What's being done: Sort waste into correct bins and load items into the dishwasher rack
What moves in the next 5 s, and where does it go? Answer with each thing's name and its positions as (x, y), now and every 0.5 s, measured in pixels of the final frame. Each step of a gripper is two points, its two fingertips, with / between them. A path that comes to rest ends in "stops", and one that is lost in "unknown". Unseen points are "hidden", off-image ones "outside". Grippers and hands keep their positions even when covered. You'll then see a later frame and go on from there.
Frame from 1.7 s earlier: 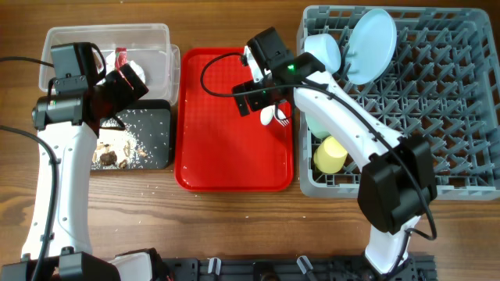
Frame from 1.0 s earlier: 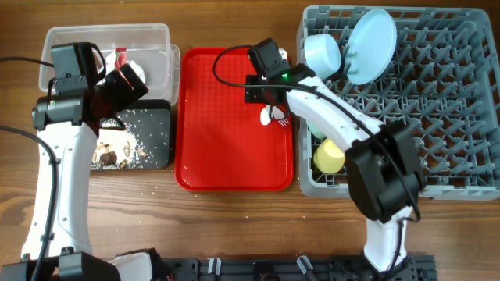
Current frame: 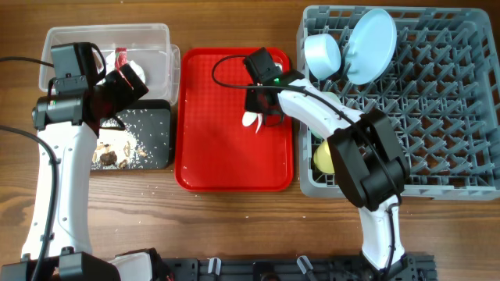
white plastic spoon: (259, 101) (256, 103) (255, 105) (255, 105) (255, 105) (255, 105) (255, 105) (252, 103) (249, 101) (245, 99) (242, 103)
pale pink plastic fork: (262, 105) hidden hidden (370, 139) (366, 143) (365, 144) hidden hidden hidden (365, 144) hidden
robot's right gripper: (258, 104)/(259, 104) (256, 98)/(257, 98) (351, 93)/(352, 93) (367, 124)/(381, 125) (336, 74)/(354, 76) (247, 92)/(265, 94) (246, 117)/(262, 122) (240, 116)/(256, 120) (238, 116)/(247, 119) (231, 108)/(247, 114) (237, 108)/(242, 110)

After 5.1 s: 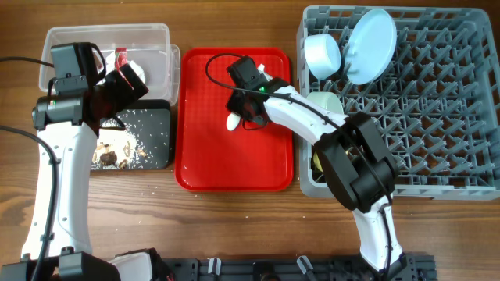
white plastic spoon: (241, 104) (229, 110) (219, 114) (215, 114) (211, 114) (233, 92) (275, 81) (321, 109) (357, 131) stops
robot's right gripper: (239, 109)/(241, 110) (230, 114)/(235, 115) (210, 128)/(225, 131) (214, 129)/(221, 130) (212, 127)/(213, 127) (224, 124)/(225, 124) (304, 66)/(305, 66) (362, 121)/(363, 121) (356, 120)/(371, 123) (364, 68)/(411, 77) (374, 41)/(428, 43)

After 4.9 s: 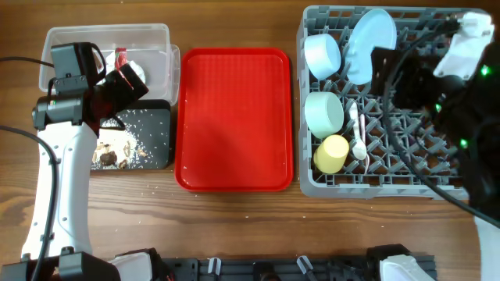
robot's left gripper: (105, 105)/(139, 82) (105, 105)/(139, 82) (105, 106)/(139, 82) (105, 106)/(139, 82) (97, 102)/(133, 78) (98, 127)/(135, 114) (107, 145)/(143, 137) (118, 154)/(152, 144) stops
robot's right gripper: (373, 50)/(425, 55) (365, 108)/(415, 102) (339, 149)/(379, 140) stops

